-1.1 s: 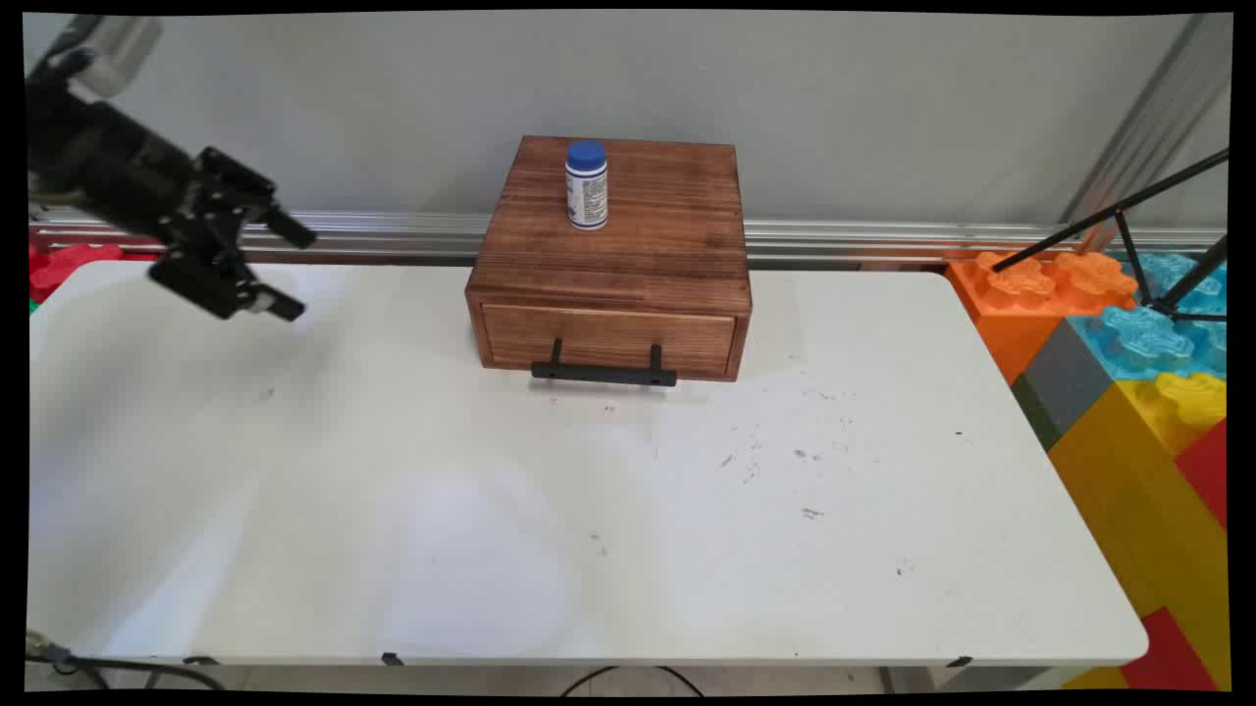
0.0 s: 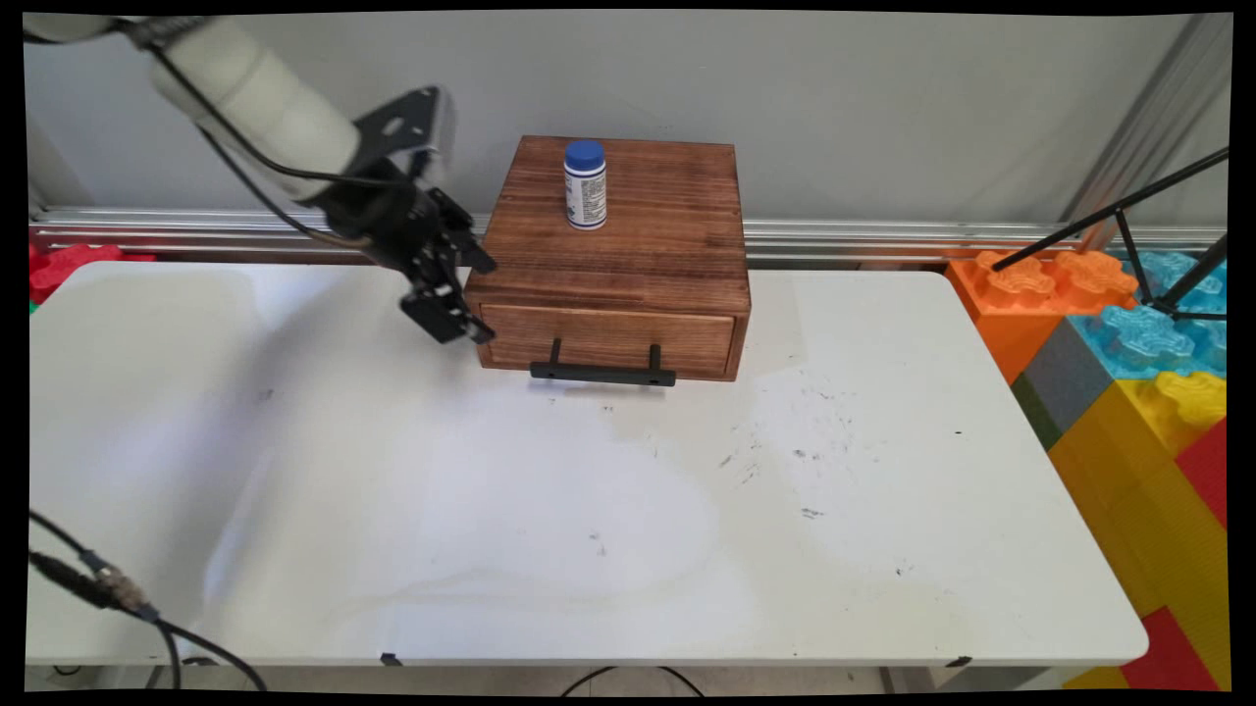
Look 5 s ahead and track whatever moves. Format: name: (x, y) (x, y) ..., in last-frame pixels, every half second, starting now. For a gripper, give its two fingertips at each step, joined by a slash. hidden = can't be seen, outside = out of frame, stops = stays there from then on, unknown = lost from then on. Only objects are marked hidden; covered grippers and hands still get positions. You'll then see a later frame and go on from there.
wooden drawer with black handle: (616, 263) (616, 263) (616, 263) (616, 263) (616, 263) (616, 267) (614, 275) (612, 292) (610, 312) (608, 333) (605, 355)
green and yellow snack packet: hidden hidden hidden hidden hidden hidden hidden hidden (608, 326) (606, 345) (604, 363)
black robot gripper: (489, 337)/(491, 267) (542, 372)/(544, 304) (575, 391)/(577, 326) (589, 409)/(591, 346) (594, 423)/(596, 360) (598, 434)/(599, 370) (600, 449)/(600, 380) (596, 474)/(598, 402) (593, 500)/(595, 426) (586, 530)/(593, 452) (586, 563)/(593, 479)

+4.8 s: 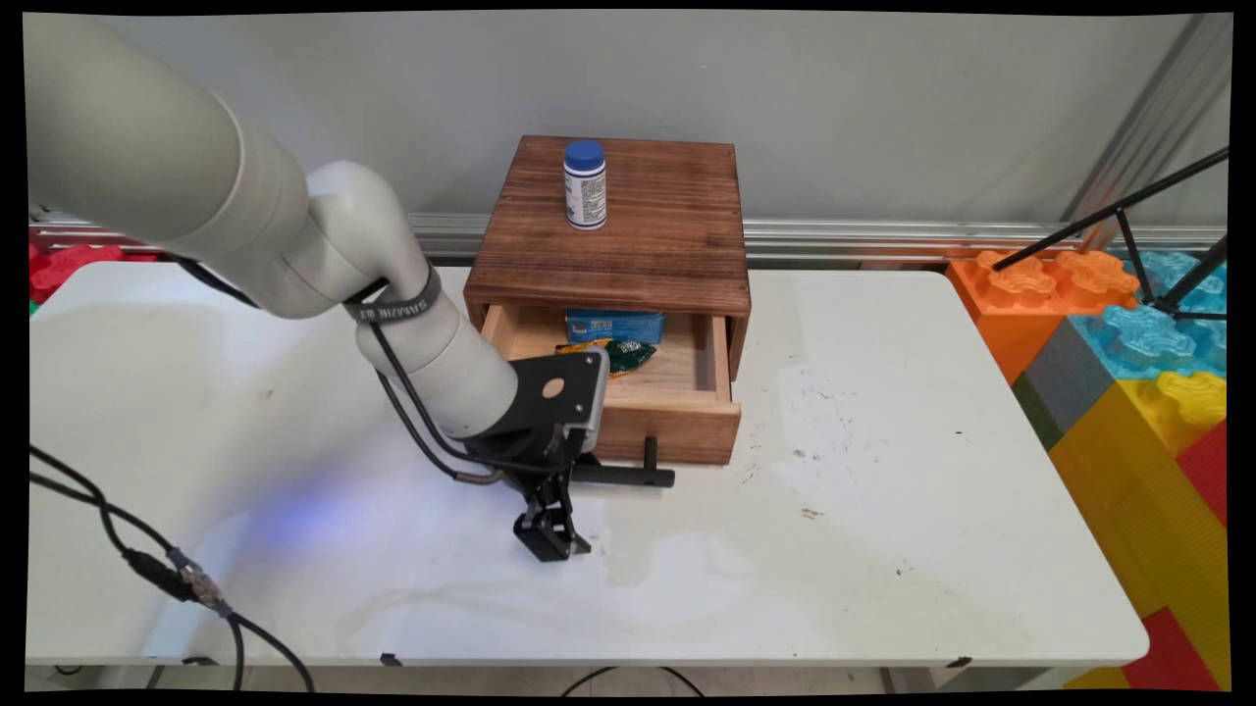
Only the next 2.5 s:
wooden drawer with black handle: (606, 345) (603, 369) (601, 384) (601, 396) stops
small blue box: (614, 322) (611, 340) (610, 352) (611, 360) stops
green and yellow snack packet: (605, 355) (603, 375) (600, 390) (600, 401) stops
black robot gripper: (585, 549)/(593, 467) (589, 584)/(593, 496) (589, 608)/(593, 516) (590, 626)/(594, 533) (595, 633)/(598, 542) (600, 641)/(602, 551)

